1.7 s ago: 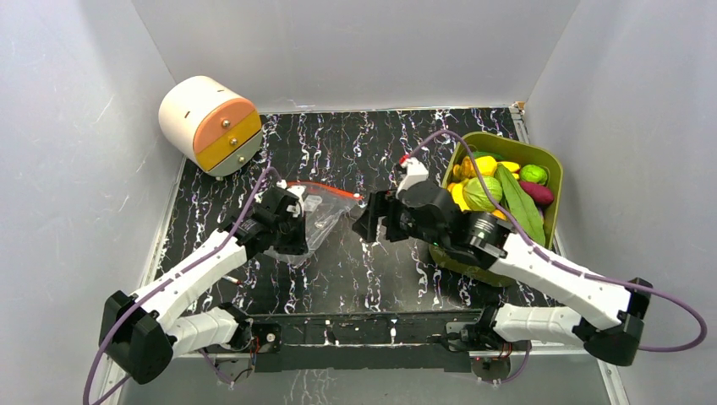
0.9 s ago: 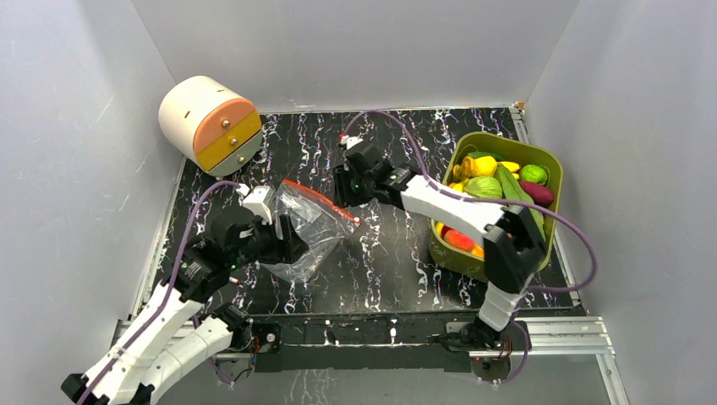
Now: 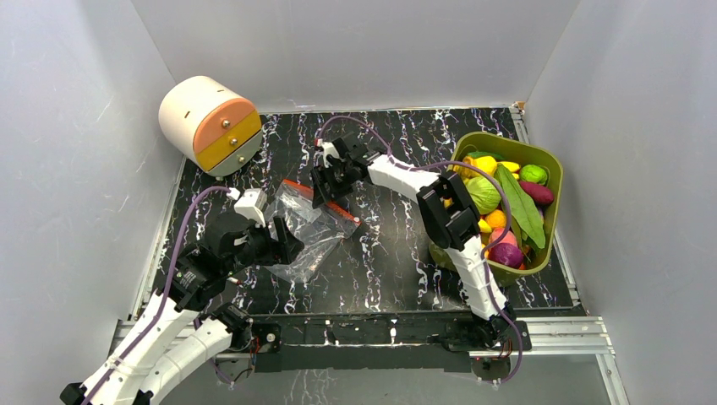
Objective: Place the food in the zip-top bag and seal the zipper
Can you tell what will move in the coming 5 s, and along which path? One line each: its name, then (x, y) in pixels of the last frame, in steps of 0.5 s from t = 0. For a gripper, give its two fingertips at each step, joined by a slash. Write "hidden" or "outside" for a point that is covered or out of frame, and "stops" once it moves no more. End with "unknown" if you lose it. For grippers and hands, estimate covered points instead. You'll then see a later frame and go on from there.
clear zip-top bag with orange zipper: (308, 229) (304, 233) (300, 237) (316, 214) (345, 174) (372, 176) (360, 196) (360, 208) (358, 216) (351, 218) (347, 223)
robot's left gripper: (281, 243)/(302, 245) (280, 243)/(302, 244) (280, 243)/(302, 244) (280, 245)/(303, 245) (287, 234)/(308, 231) (301, 230)/(320, 225) (317, 225)/(332, 220) (326, 214)/(337, 209) (325, 210)/(339, 204) (325, 213)/(336, 210) (331, 212)/(331, 212)
robot's right gripper: (313, 206)/(325, 201) (319, 209)/(322, 208) (324, 212)/(324, 212) (334, 199)/(334, 199) (361, 167)/(361, 167) (366, 196)/(366, 196) (349, 219)/(349, 219) (335, 226)/(335, 226) (333, 228)/(333, 228) stops

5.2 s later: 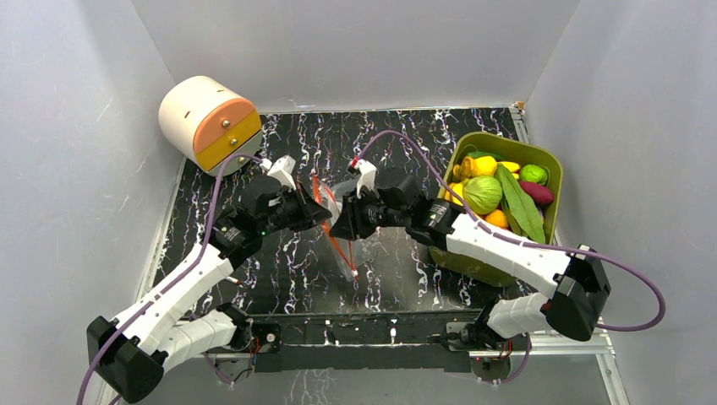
clear zip-top bag with orange zipper: (345, 224) (344, 224) (341, 223) (330, 210) (323, 220) (327, 226) (338, 215) (339, 213) (324, 207) (310, 223) (297, 231)
robot's left gripper: (330, 213)/(330, 213) (327, 215)/(327, 215) (327, 216)/(327, 216) (312, 211)/(312, 211) (306, 208)/(307, 208) (316, 217)/(334, 217) (316, 213)/(336, 214) (316, 210)/(317, 210) (301, 194)/(301, 194) (298, 217)/(298, 217) (300, 227)/(300, 227)
robot's right gripper: (330, 232)/(334, 230) (332, 211)/(344, 208) (328, 225)/(336, 223) (361, 209)/(361, 209) (357, 218)/(357, 218) (344, 218)/(344, 218) (340, 205)/(340, 205) (338, 205)/(338, 205) (340, 208)/(340, 208) (346, 230)/(349, 231) (346, 216)/(365, 217)

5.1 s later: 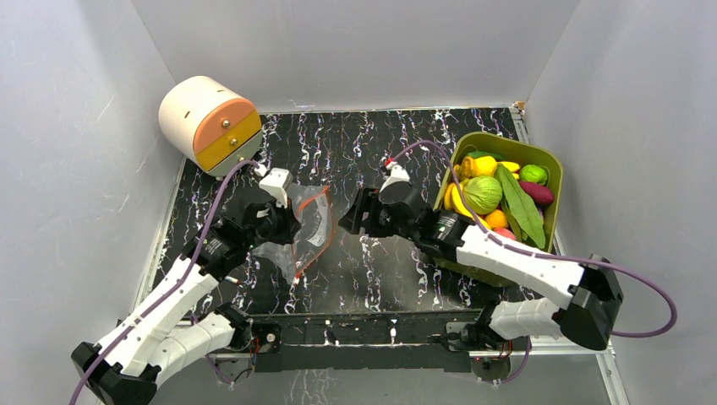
pale green cabbage: (483, 194) (483, 194) hidden (481, 196) (481, 196) (481, 196) (482, 196) (483, 184) (458, 188) (436, 195) (376, 215)
robot's right gripper: (342, 221)/(360, 223) (401, 190)/(427, 194) (464, 166)/(495, 176) (477, 176)/(509, 185) (470, 181)/(503, 191) (471, 185)/(494, 191) (476, 180)/(499, 187) (471, 171)/(494, 178) (446, 178)/(464, 185) (417, 189)/(434, 194) (343, 226)/(359, 223)

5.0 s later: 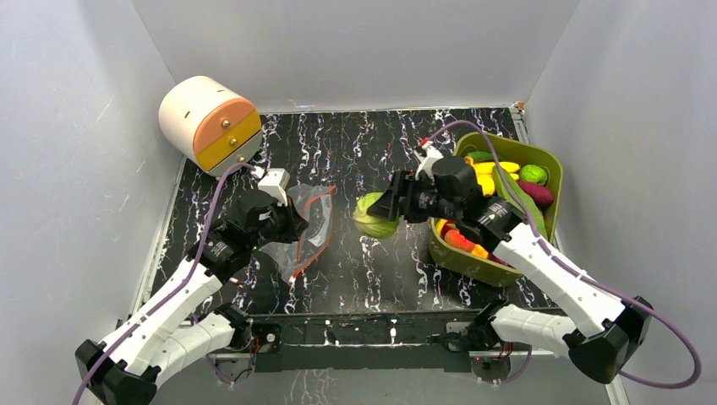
clear zip-top bag with orange zipper: (297, 230) (298, 230) (302, 229) (307, 234) (312, 246) (307, 248) (306, 250) (302, 252) stops
pale green cabbage: (376, 215) (339, 241) (335, 242) (335, 236) (338, 226) (328, 238) (283, 270) (297, 262) stops
robot's left gripper: (307, 223)/(307, 223) (310, 224)/(310, 224) (314, 227)/(314, 227) (318, 230)/(318, 230) (322, 235)/(322, 235) (321, 235)/(321, 235) (317, 234)/(317, 234) (310, 235)/(310, 235) (303, 237)/(303, 237) stops
robot's right gripper: (370, 210)/(387, 211) (329, 238)/(347, 235) (326, 236)/(344, 234) (327, 235)/(344, 238) (333, 218)/(349, 226) (327, 222)/(346, 231) (321, 221)/(346, 227) (346, 212)/(369, 211) (407, 184)/(421, 183) (464, 157)/(476, 159) (466, 162)/(478, 164)

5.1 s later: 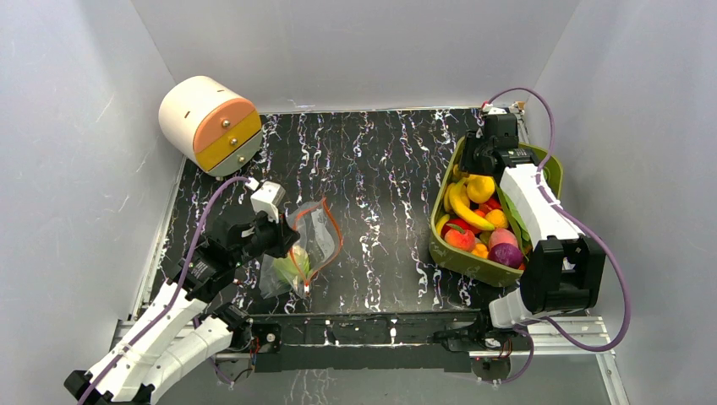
yellow banana bunch: (485, 173) (485, 173) (485, 170) (485, 165) (483, 159) (481, 151) (478, 146) (466, 151) (446, 160) (422, 174) (380, 201)
robot's right gripper: (461, 164)/(469, 165) (464, 165)/(465, 165) (465, 161)/(466, 161) (465, 155)/(467, 155) (466, 150)/(468, 150) (465, 147)/(467, 148) (466, 142)/(468, 142) (453, 154)/(455, 154) (436, 172)/(437, 171) (412, 186)/(413, 185) (368, 224)/(369, 223)

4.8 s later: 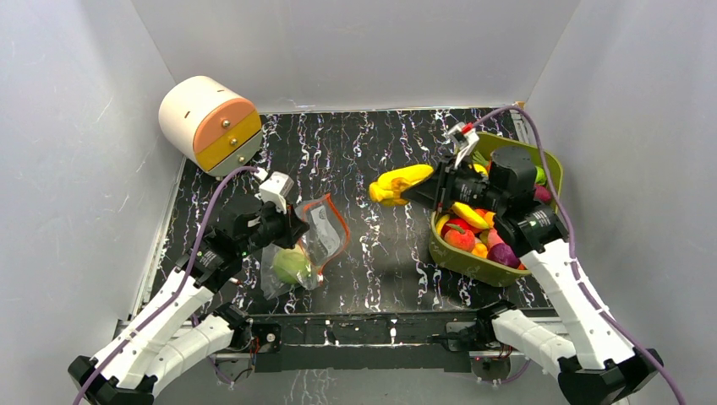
clear zip-top bag with orange zipper: (301, 247) (301, 248) (304, 251) (313, 250) (320, 249) (319, 246) (320, 245) (320, 251) (319, 249) (320, 244) (321, 230)
pale green cabbage: (291, 264) (292, 264) (296, 265) (302, 263) (307, 262) (306, 260) (308, 259) (307, 262) (305, 262) (303, 253) (307, 230)
yellow banana bunch: (401, 185) (353, 221) (334, 243) (333, 248) (334, 249) (333, 244) (330, 243) (324, 253) (327, 254) (325, 247) (323, 238)
robot's left gripper: (309, 225)/(309, 225) (311, 227)/(311, 227) (315, 231)/(315, 231) (317, 235)/(317, 235) (318, 239)/(318, 239) (318, 240)/(318, 240) (320, 239)/(320, 239) (320, 238)/(320, 238) (318, 237)/(318, 237) (308, 231)/(308, 231) (303, 214)/(303, 214)
robot's right gripper: (402, 192)/(403, 192) (359, 236)/(360, 234) (350, 260)/(350, 258) (347, 273)/(346, 272) (347, 261)/(347, 259) (342, 254)/(343, 253) (334, 255)/(335, 254) (327, 267)/(327, 266) (323, 268)/(329, 254) (319, 249)/(335, 230) (344, 219)/(375, 207)

